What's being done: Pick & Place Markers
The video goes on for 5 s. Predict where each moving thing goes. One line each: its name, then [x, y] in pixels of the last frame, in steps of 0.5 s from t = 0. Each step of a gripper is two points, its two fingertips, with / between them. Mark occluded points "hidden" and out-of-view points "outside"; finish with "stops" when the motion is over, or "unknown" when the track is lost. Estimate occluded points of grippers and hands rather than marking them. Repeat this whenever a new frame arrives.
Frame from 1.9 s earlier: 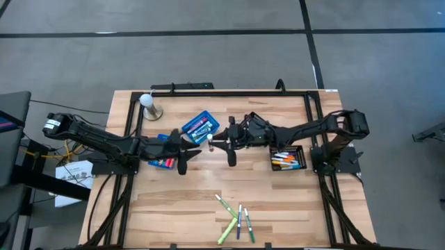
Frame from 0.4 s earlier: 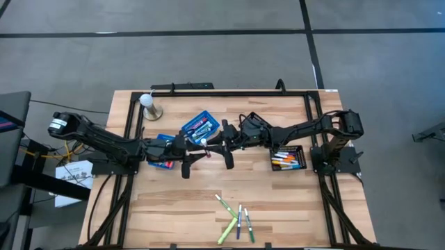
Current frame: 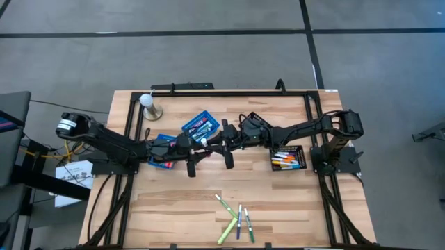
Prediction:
maroon marker with white cap: [206, 147] [206, 145] [203, 135] [196, 118] [200, 124] stops
robot's left gripper: [211, 146]/[212, 151] [214, 147]/[214, 150] [208, 138]/[209, 140] [198, 123]/[200, 125] [198, 128]/[201, 131] [203, 129]/[206, 133] [206, 147]/[207, 152] stops
robot's right gripper: [204, 148]/[204, 145] [205, 148]/[205, 145] [214, 139]/[216, 130] [216, 138]/[220, 129] [216, 138]/[219, 129] [216, 165]/[216, 156] [220, 197]/[221, 186] [220, 204]/[222, 194] [221, 192]/[222, 189] [236, 163]/[236, 161] [258, 137]/[259, 136]

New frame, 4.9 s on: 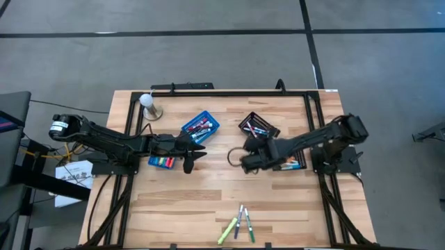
thin dark green marker: [250, 225] [250, 225] [250, 225] [250, 225] [250, 225] [250, 225] [250, 225] [250, 225] [257, 224] [256, 206] hidden
robot's right gripper: [256, 141]/[257, 140] [255, 125]/[256, 124] [251, 123]/[253, 121] [245, 134]/[247, 131] [244, 171]/[246, 168] [255, 200]/[258, 197] [253, 208]/[256, 205] [246, 214]/[249, 212] [248, 213]/[249, 211] [248, 196]/[249, 196] [256, 181]/[256, 180]

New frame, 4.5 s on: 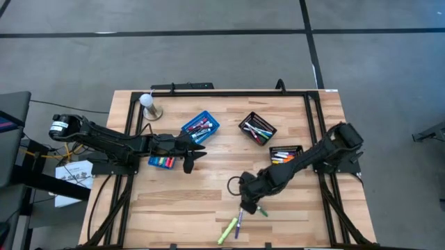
thin dark green marker: [256, 206] hidden hidden hidden hidden [260, 131] stops
lime green highlighter: [227, 231] [227, 231] [227, 231] [227, 231] [227, 231] [227, 231] [227, 231] [227, 231] [227, 231] [226, 230] [221, 223]
robot's right gripper: [248, 196]/[249, 196] [256, 181]/[256, 180] [263, 199]/[265, 193] [259, 192]/[259, 192] [252, 139]/[252, 139] [257, 128]/[258, 126] [252, 138]/[255, 134] [248, 188]/[247, 182] [243, 215]/[240, 210] [243, 215]/[240, 210] [240, 216]/[236, 213]

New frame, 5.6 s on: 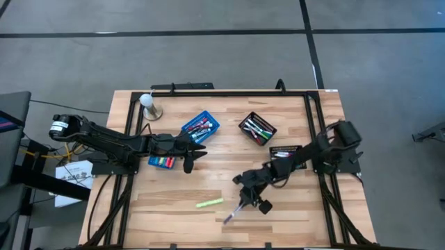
thin dark blue marker: [235, 212] [250, 153] [251, 128] stops
lime green highlighter: [209, 203] [205, 181] [202, 161] [200, 147] [200, 149] [199, 147] [199, 148] [199, 147] [198, 144] [184, 141] [177, 145]
robot's left gripper: [206, 148]/[207, 153] [206, 148]/[207, 153] [206, 152]/[207, 157] [206, 153]/[207, 158] [205, 167]/[206, 172] [204, 153]/[205, 158] [199, 146]/[200, 151] [198, 147]/[199, 151] [201, 145]/[202, 147] [181, 142]/[183, 144] [174, 149]/[175, 151]
robot's right gripper: [241, 208]/[240, 206] [249, 150]/[249, 149] [261, 128]/[262, 127] [259, 134]/[261, 130] [250, 148]/[251, 142] [238, 152]/[239, 146] [238, 147]/[239, 141] stops

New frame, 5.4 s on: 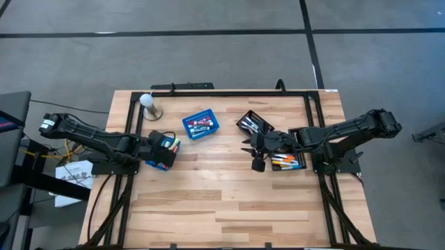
robot's left gripper: [169, 149]/[171, 151] [166, 155]/[168, 156] [166, 152]/[170, 154] [167, 152]/[171, 154] [171, 143]/[175, 146] [162, 123]/[165, 128] [167, 122]/[170, 126] [162, 117]/[165, 120] [162, 119]/[165, 122] [170, 128]/[172, 133] [173, 133]/[175, 139]
robot's right gripper: [241, 148]/[242, 143] [242, 151]/[243, 146] [242, 152]/[242, 147] [241, 151]/[242, 146] [237, 140]/[239, 135] [262, 136]/[263, 131] [288, 131]/[287, 126] [290, 131]/[290, 126] [284, 135]/[283, 130] stops

